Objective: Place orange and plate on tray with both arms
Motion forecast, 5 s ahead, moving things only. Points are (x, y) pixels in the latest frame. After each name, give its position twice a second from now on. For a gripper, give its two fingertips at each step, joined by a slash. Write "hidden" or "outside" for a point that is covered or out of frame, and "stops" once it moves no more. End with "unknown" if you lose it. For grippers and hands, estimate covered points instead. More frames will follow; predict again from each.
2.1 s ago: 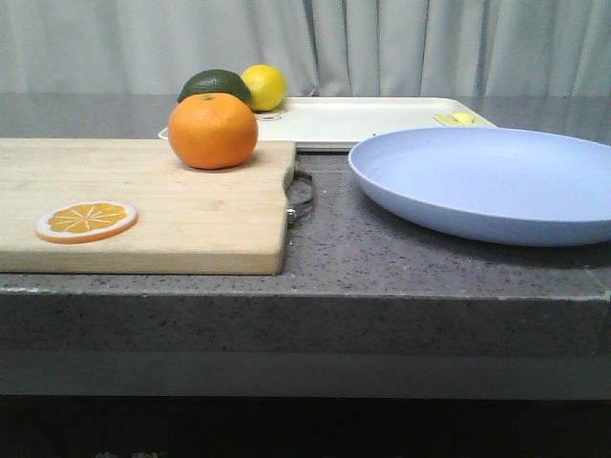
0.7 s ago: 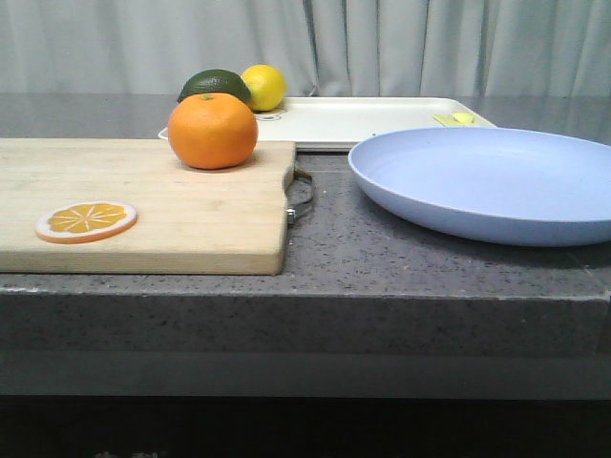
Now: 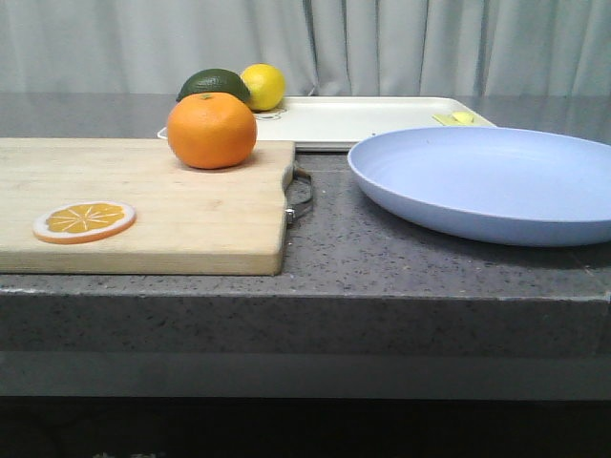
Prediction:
whole orange: (213, 131) (213, 131) (213, 131) (213, 131) (213, 131) (213, 131) (213, 131) (214, 129) (229, 109) (317, 73) (468, 137)
robot's left gripper: outside outside outside outside outside (157, 17)/(218, 6) (204, 77)/(259, 82) (204, 139)/(259, 145) (213, 118)/(262, 122) (316, 75)/(372, 67) (457, 143)/(526, 145)

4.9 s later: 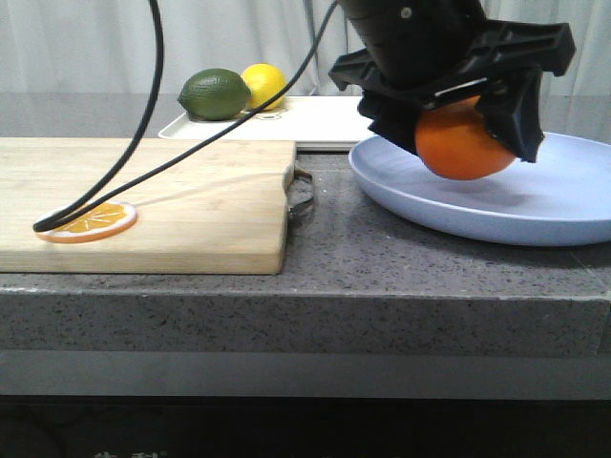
whole orange: (466, 136) (477, 143) (503, 152) (513, 152) stops
robot's left gripper: (452, 141)/(520, 142) (459, 144)/(535, 147) (481, 80)/(553, 77) (498, 44)/(515, 43) (410, 74)/(410, 74) (198, 44)/(198, 44) (13, 50)/(13, 50) outside outside outside outside

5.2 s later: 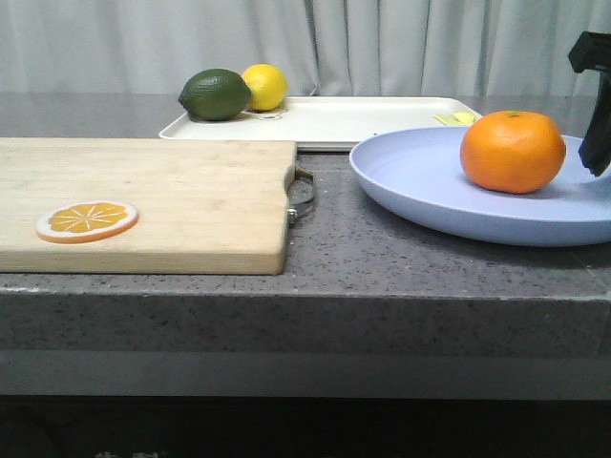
whole orange: (513, 152) (506, 144) (436, 78) (356, 58) (319, 82) (317, 96) stops
light blue plate: (512, 184) (505, 178) (447, 105) (368, 79) (326, 100) (323, 112) stops
robot's right gripper: (605, 148)/outside outside (592, 74)/(598, 76) (479, 60)/(483, 63) (416, 104)/(419, 106) (420, 105)/(429, 110) (444, 8)/(456, 14) outside outside outside outside

